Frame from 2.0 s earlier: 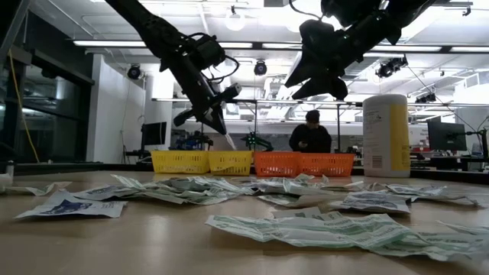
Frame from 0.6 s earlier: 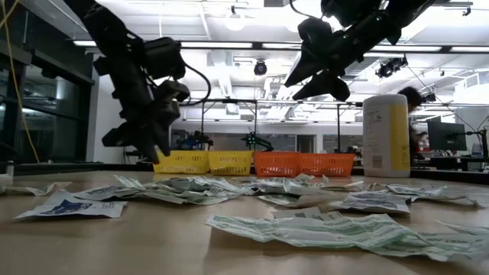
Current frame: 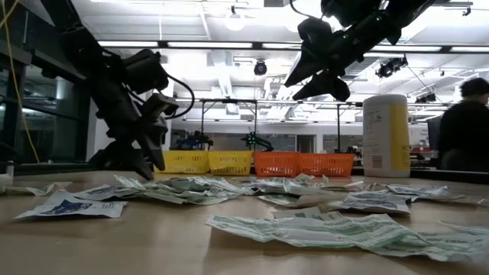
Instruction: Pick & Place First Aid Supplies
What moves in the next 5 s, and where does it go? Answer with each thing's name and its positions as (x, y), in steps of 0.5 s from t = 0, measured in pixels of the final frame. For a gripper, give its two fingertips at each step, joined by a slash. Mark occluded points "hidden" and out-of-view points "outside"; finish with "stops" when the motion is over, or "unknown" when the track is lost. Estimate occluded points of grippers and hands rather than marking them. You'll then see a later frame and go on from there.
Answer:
white and blue wipe packet: (186, 180) (186, 180) (186, 180) (186, 180) (186, 180) (186, 180) (186, 180) (186, 180) (180, 179) (171, 176) (171, 178)
robot's left gripper: (152, 179)/(162, 169) (151, 181)/(168, 166) (154, 188)/(173, 175) (157, 193)/(176, 180) (163, 188)/(178, 176) (162, 189)/(177, 177) (161, 190)/(176, 178) (161, 190)/(176, 178) (162, 189)/(177, 178) (162, 189)/(177, 177) (166, 185)/(167, 184)
robot's right gripper: (285, 86)/(292, 97) (285, 86)/(292, 98) (284, 86)/(292, 97) (284, 86)/(292, 97) (278, 80)/(284, 93) (244, 104)/(244, 106) (218, 145)/(218, 145) (210, 167)/(210, 167) (209, 176)/(209, 176) (200, 190)/(200, 190) (202, 190)/(202, 190)

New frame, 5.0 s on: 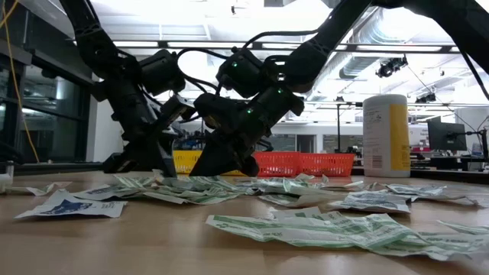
white and blue wipe packet: (171, 178) (171, 177) (192, 167) (213, 156) (229, 154) (229, 163) stops
robot's left gripper: (166, 185)/(167, 184) (178, 175)/(178, 174) (219, 122)/(219, 122) (226, 130)/(226, 130) (224, 144)/(227, 143) (202, 145)/(211, 142) (163, 149)/(174, 143) (146, 175)/(161, 168) (152, 183)/(166, 171) (150, 185)/(170, 167) (151, 187)/(175, 170)
robot's right gripper: (202, 190)/(202, 190) (230, 117)/(230, 117) (269, 93)/(269, 93) (281, 99)/(281, 99) (282, 100)/(282, 100) (277, 98)/(277, 98) (284, 106)/(284, 106) (278, 99)/(278, 99) (279, 96)/(279, 96) (280, 93)/(280, 93) (299, 101)/(299, 101)

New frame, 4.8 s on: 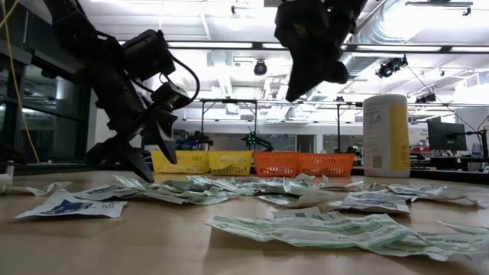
green and white wrapped bandage: (199, 183) (199, 183) (199, 183) (199, 183) (199, 183) (199, 183) (200, 180) (204, 156) (216, 109) (230, 65) (229, 64)
robot's left gripper: (150, 182)/(172, 165) (154, 193)/(179, 177) (166, 187)/(191, 170) (174, 184)/(190, 173) (180, 181)/(187, 176) (184, 178)/(184, 178) (184, 177)/(184, 177) (192, 138)/(192, 138) (212, 79)/(212, 79) (221, 47)/(221, 47) (221, 45)/(221, 45)
robot's right gripper: (290, 99)/(290, 99) (303, 84)/(303, 84) (311, 45)/(311, 45) (313, 41)/(313, 41) (314, 39)/(314, 39) (314, 38)/(314, 38) (314, 35)/(315, 36) (307, 26)/(309, 35) (277, 21)/(279, 31) (273, 24)/(272, 37) (248, 42)/(247, 65)

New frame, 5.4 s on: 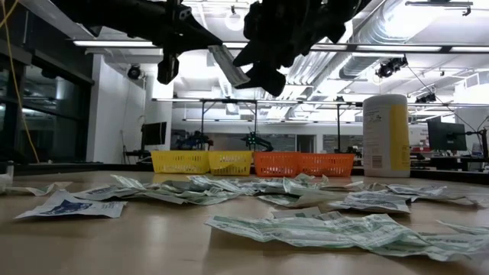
green and white wrapped bandage: (228, 65) (227, 68) (228, 72) (287, 104) (318, 130) hidden hidden hidden hidden hidden hidden
robot's left gripper: (222, 45)/(222, 45) (222, 45)/(222, 45) (221, 48)/(222, 44) (205, 40)/(209, 21) (203, 37)/(206, 19) (203, 37)/(207, 19) (201, 42)/(205, 25) (200, 45)/(204, 28) (191, 60)/(195, 43) (188, 61)/(191, 44) (187, 63)/(190, 45)
robot's right gripper: (236, 60)/(235, 82) (235, 77)/(235, 79) (239, 82)/(239, 82) (303, 114)/(303, 114) (326, 134)/(326, 134) (326, 145)/(324, 143) (329, 130)/(329, 128) (327, 103)/(332, 111) (325, 111)/(336, 119) (342, 154)/(358, 164) (353, 159)/(370, 171)

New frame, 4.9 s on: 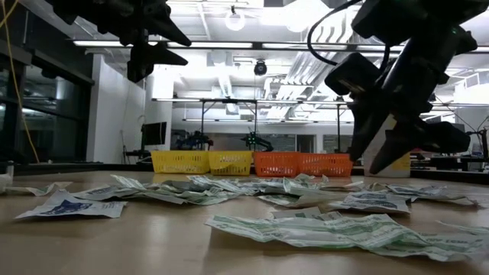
green and white wrapped bandage: (333, 186) (330, 186) (328, 186) (325, 186) (323, 186) (323, 186) (322, 186) (317, 185) (312, 184) (308, 181) (314, 163)
crumpled bandage wrapper: (294, 182) (292, 181) (289, 180) (288, 180) (287, 180) (287, 180) (286, 180) (284, 180) (280, 179) (274, 172) (278, 171)
robot's right gripper: (353, 160)/(371, 171) (347, 167)/(365, 178) (339, 174)/(358, 187) (339, 174)/(358, 186) (332, 168)/(349, 181) (334, 167)/(352, 181) (336, 170)/(354, 183) (322, 179)/(340, 193) (327, 187)/(338, 194) (331, 189)/(331, 189) (331, 152)/(331, 152)

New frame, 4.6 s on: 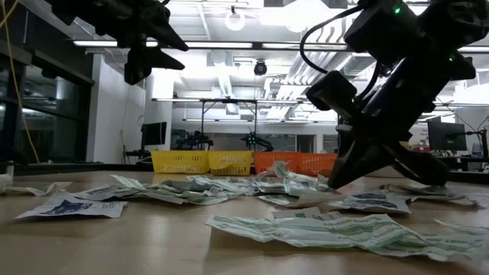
green and white wrapped bandage: (307, 180) (316, 159) (325, 132) (330, 117) (330, 128) (331, 177) (331, 177) (330, 177) (330, 177) (326, 168) (319, 154)
crumpled bandage wrapper: (273, 171) (280, 170) (286, 168) (276, 180) stops
robot's left gripper: (184, 67)/(187, 50) (182, 69)/(186, 52) (183, 69)/(187, 53) (184, 72)/(189, 56) (184, 76)/(191, 62) (183, 87)/(192, 75) (185, 93)/(195, 82) stops
robot's right gripper: (330, 185)/(330, 185) (336, 146)/(336, 146) (345, 104)/(345, 104) (343, 98)/(343, 98) (341, 101)/(341, 101) (320, 121)/(320, 121) (334, 139)/(333, 140) (343, 163)/(336, 159) (340, 182)/(336, 180) (345, 171)/(345, 171) (311, 111)/(311, 111)

